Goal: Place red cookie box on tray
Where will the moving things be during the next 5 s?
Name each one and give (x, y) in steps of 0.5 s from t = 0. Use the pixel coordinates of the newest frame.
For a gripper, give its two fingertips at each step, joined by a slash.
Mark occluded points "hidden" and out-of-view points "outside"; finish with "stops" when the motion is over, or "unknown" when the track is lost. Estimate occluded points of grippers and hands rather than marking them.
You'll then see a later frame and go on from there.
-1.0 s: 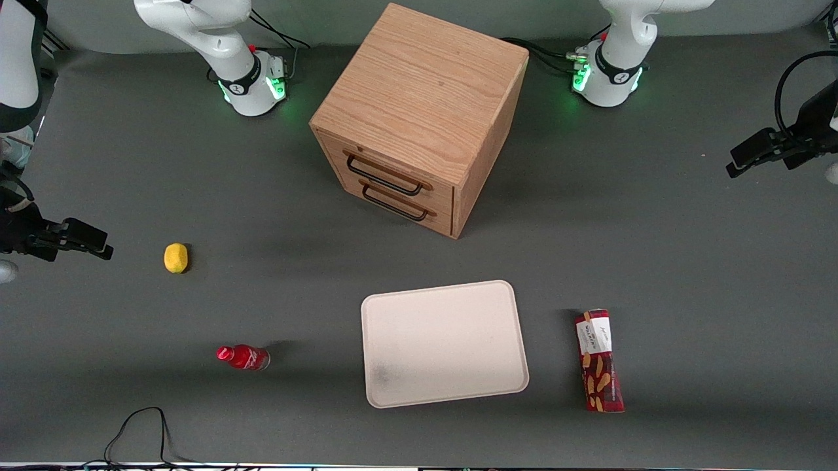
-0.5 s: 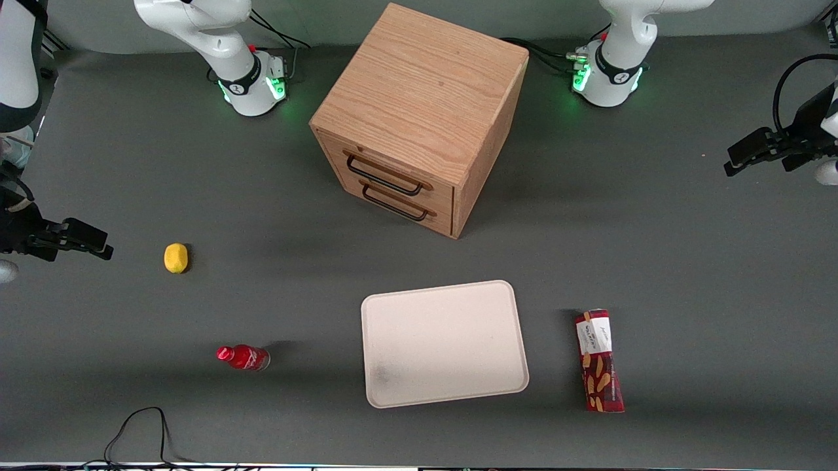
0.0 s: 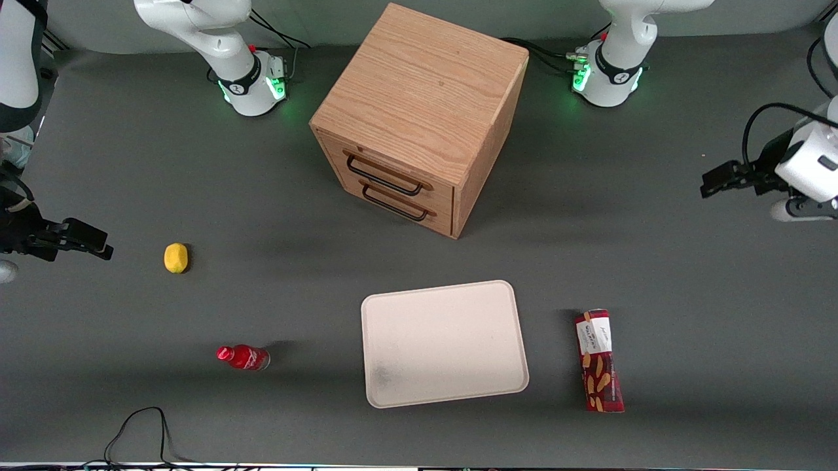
red cookie box: (600, 361) (600, 361) (600, 361) (600, 360) (600, 359) (578, 342) (505, 328) stops
right gripper: (702, 194)/(703, 178) (651, 257)/(668, 248) (601, 321)/(632, 318) (579, 351)/(615, 351) (582, 351)/(615, 351) (564, 333)/(600, 335) (487, 321)/(522, 323) (496, 331)/(525, 332) (555, 299)/(574, 294) (615, 267)/(623, 255) (674, 234)/(672, 217)

